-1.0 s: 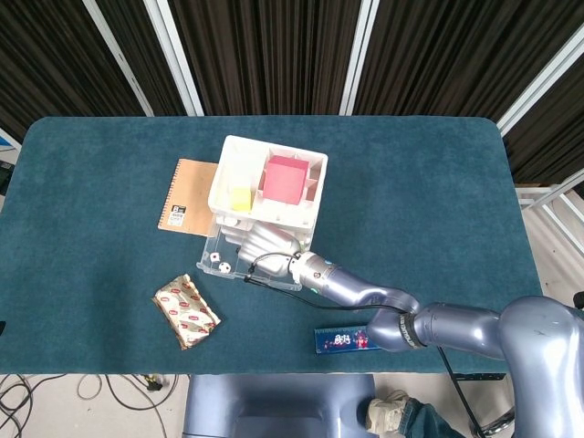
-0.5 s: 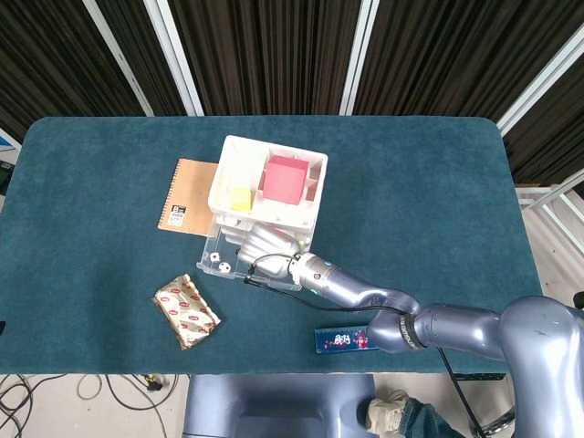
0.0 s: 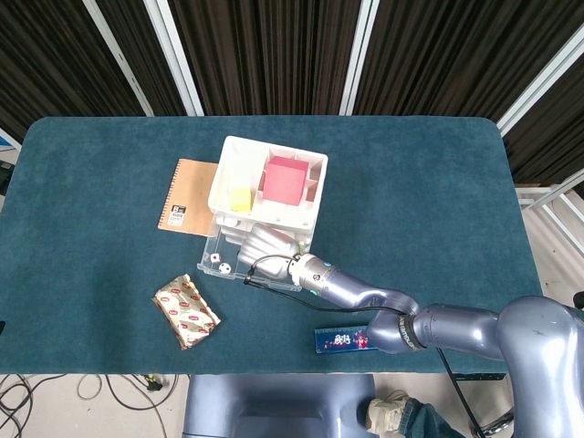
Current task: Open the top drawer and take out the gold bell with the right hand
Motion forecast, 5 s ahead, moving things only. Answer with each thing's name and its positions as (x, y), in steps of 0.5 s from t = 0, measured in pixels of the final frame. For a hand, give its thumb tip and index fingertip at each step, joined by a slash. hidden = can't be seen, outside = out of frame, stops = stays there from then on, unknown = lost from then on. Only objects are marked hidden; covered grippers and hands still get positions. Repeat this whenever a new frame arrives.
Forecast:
gold bell: hidden hidden hidden hidden (326, 241) (358, 255) (385, 272) hidden hidden (390, 283) (390, 283)
silver robot hand: (248, 260)/(242, 253) (248, 260)/(242, 253) (252, 256)/(244, 247) (269, 247)/(259, 235) (316, 244)/(307, 230) (359, 259)/(351, 248) (387, 276)/(378, 266) (387, 286)/(379, 276) (387, 286)/(379, 276) (386, 280)/(378, 263) (422, 273)/(408, 238)

